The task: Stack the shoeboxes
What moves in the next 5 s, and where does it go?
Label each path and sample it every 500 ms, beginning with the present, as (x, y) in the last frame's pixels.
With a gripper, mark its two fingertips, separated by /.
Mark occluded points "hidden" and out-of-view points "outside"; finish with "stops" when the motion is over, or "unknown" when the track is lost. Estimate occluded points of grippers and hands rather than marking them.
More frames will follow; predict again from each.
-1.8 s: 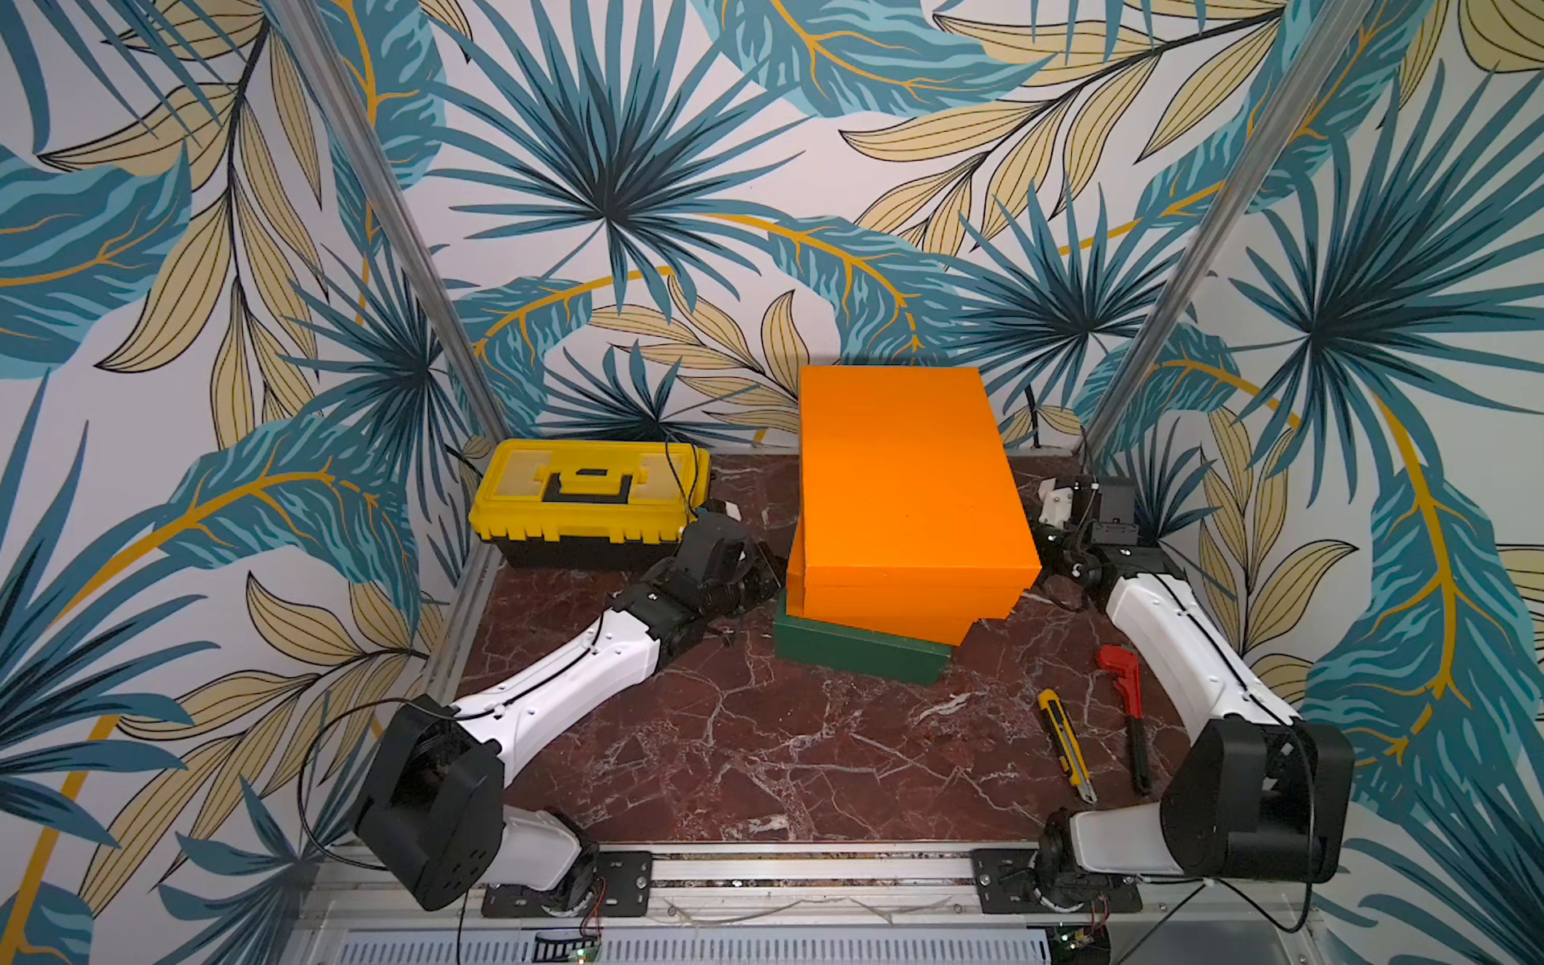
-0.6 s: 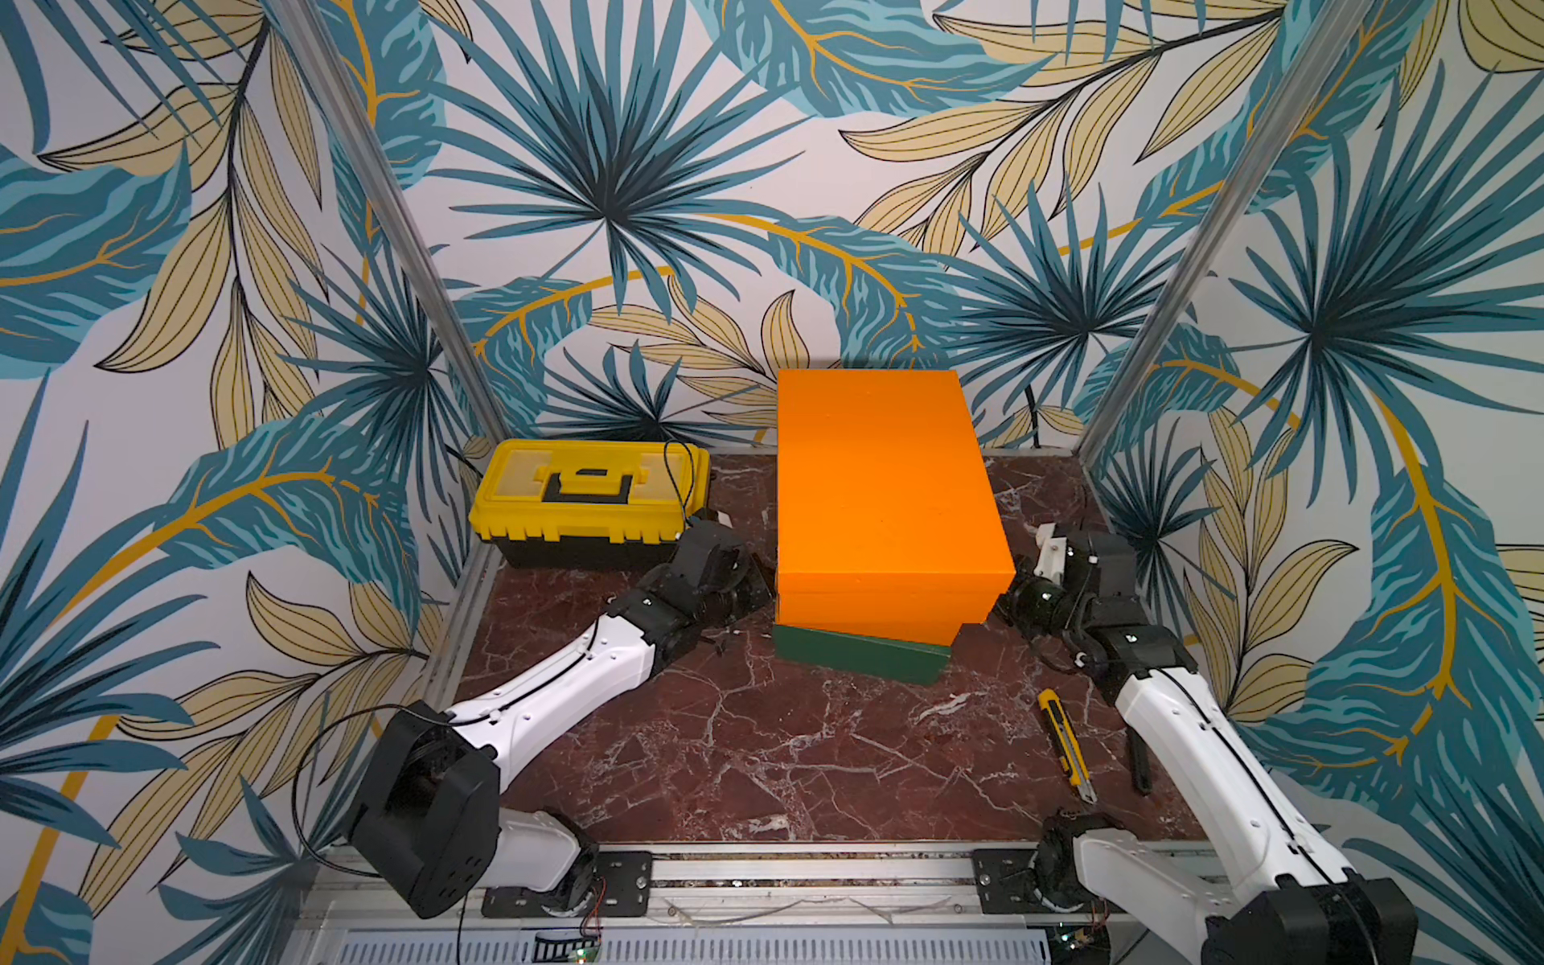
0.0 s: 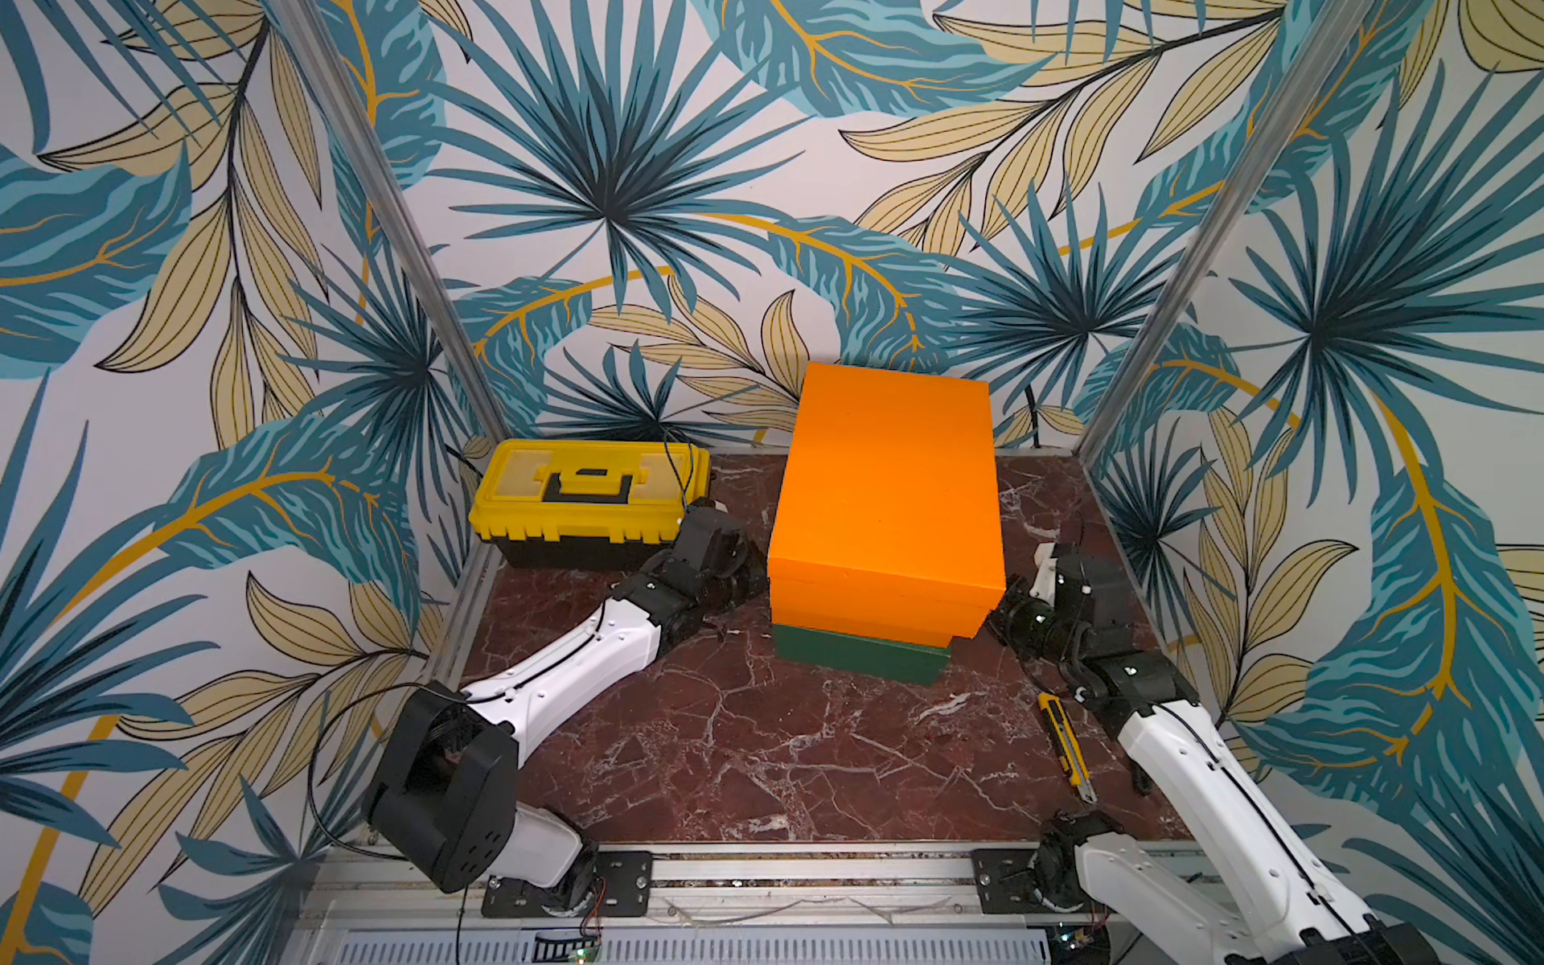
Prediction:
robot's left gripper: (767, 570)/(774, 566) (769, 560)/(775, 556) (754, 560)/(761, 556) (709, 524)/(718, 519) (736, 508)/(745, 503) (766, 493)/(774, 489) (774, 466)/(784, 462) (773, 458)/(782, 453) (752, 453)/(762, 448) (730, 488)/(739, 483) (750, 479)/(758, 474)
robot's right gripper: (964, 587)/(967, 592) (963, 594)/(967, 598) (963, 583)/(967, 587) (1001, 535)/(1006, 539) (981, 483)/(986, 488) (980, 465)/(984, 470) (980, 454)/(984, 459) (982, 453)/(986, 458) (983, 468)/(987, 473) (988, 523)/(993, 527) (977, 505)/(981, 510)

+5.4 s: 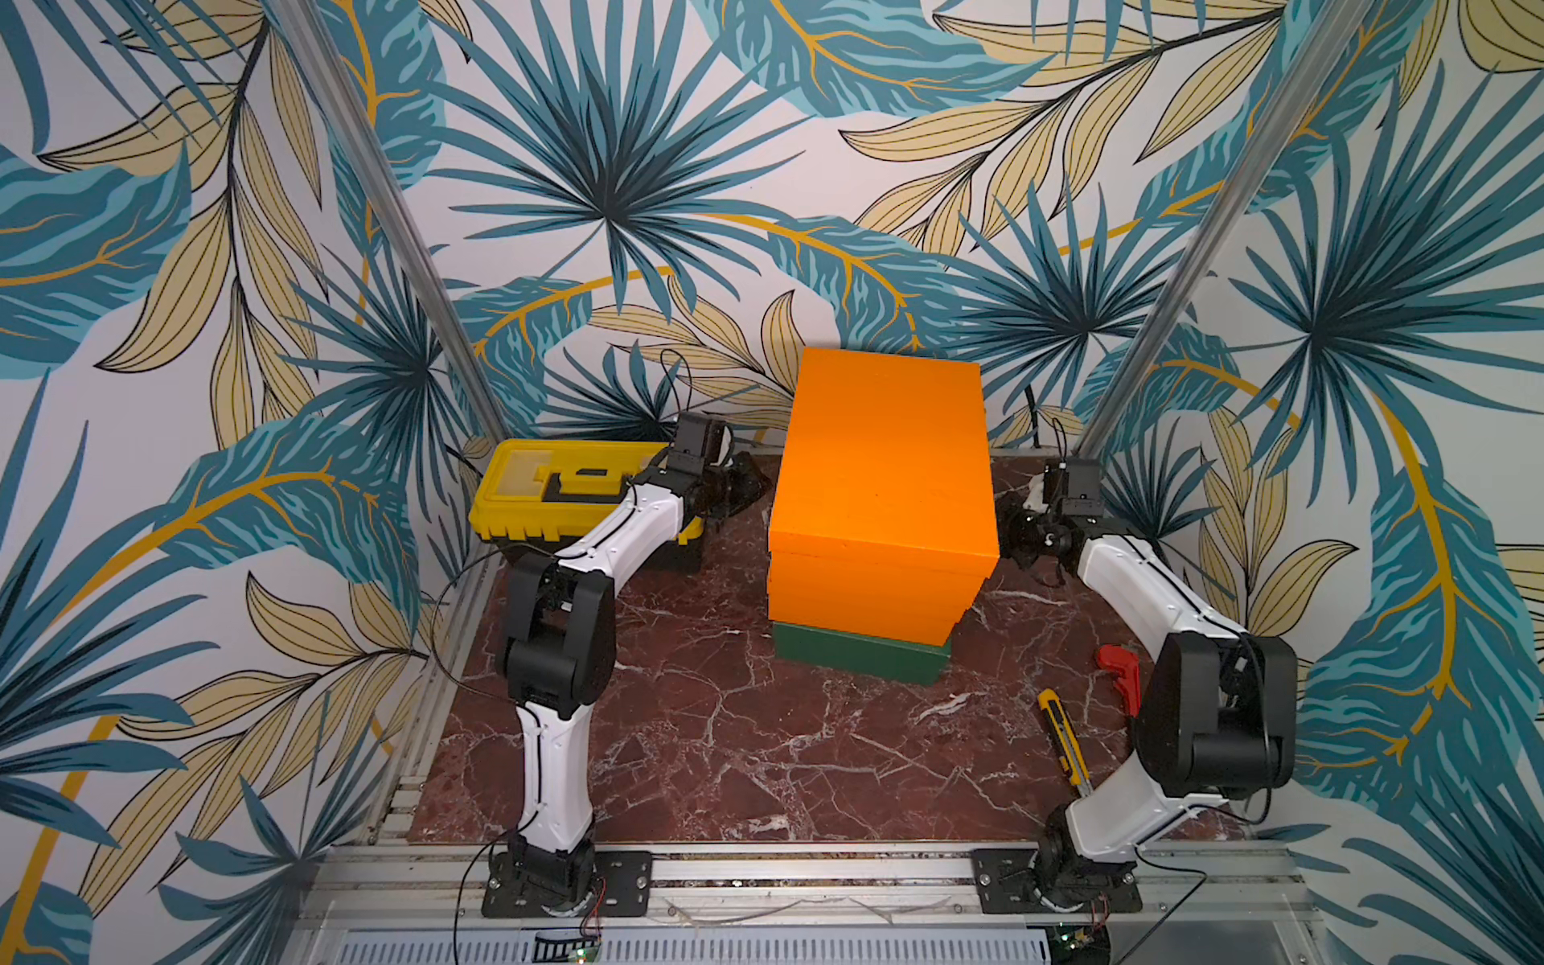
robot's left gripper: (764, 487)/(771, 482) (783, 493)/(790, 488) (794, 487)/(801, 482) (792, 501)/(799, 496) (776, 531)/(783, 526) (781, 543)/(789, 538) (775, 540)/(782, 535) (769, 538)/(777, 533) (751, 481)/(759, 476) (774, 458)/(784, 453) (789, 451)/(798, 446)
robot's right gripper: (977, 519)/(981, 524) (967, 527)/(971, 532) (962, 523)/(966, 528) (962, 525)/(965, 530) (970, 527)/(974, 532) (965, 526)/(969, 531) (958, 555)/(963, 561) (967, 564)/(974, 570) (1004, 515)/(1012, 521) (1002, 490)/(1010, 497) (995, 489)/(1002, 496)

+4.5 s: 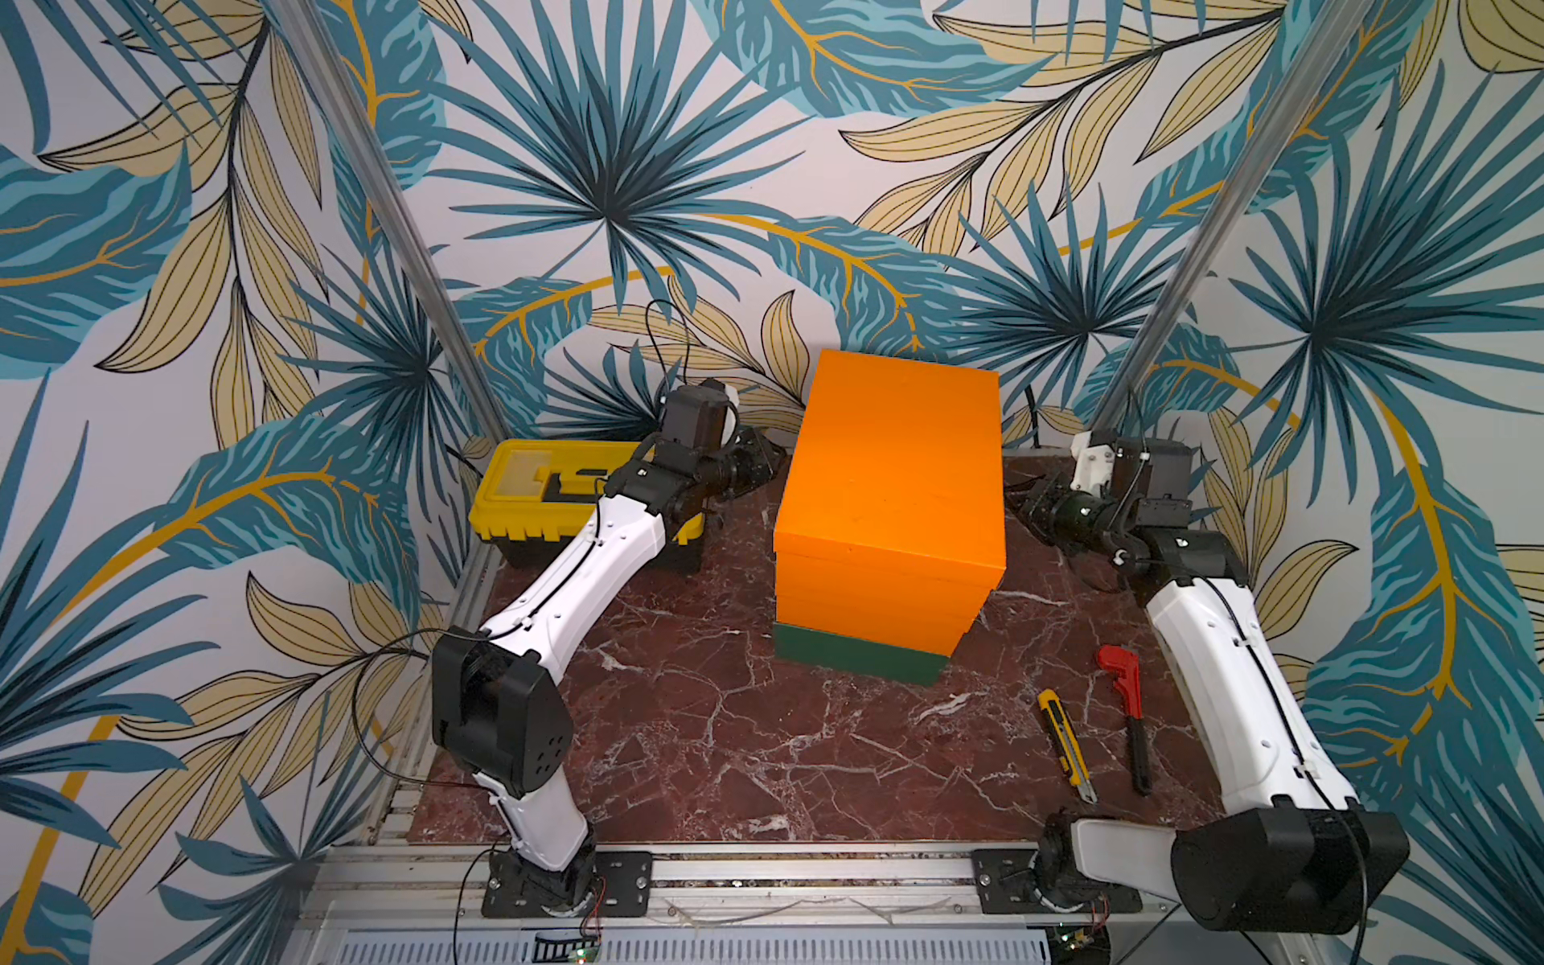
robot's left gripper: (774, 458)/(784, 453) (789, 451)/(798, 446) (801, 437)/(810, 432) (794, 436)/(804, 431) (787, 434)/(797, 429) (722, 417)/(736, 409) (635, 479)/(697, 458) (594, 539)/(660, 520) (550, 574)/(621, 555) (580, 584)/(650, 581) (593, 598)/(657, 601)
robot's right gripper: (1002, 490)/(1010, 497) (995, 489)/(1002, 496) (995, 486)/(1002, 493) (994, 482)/(1001, 489) (996, 482)/(1004, 489) (1018, 503)/(1027, 510) (1035, 529)/(1092, 559) (1024, 563)/(1081, 591) (1029, 573)/(1088, 597) (1022, 570)/(1082, 588) (1001, 597)/(1063, 610)

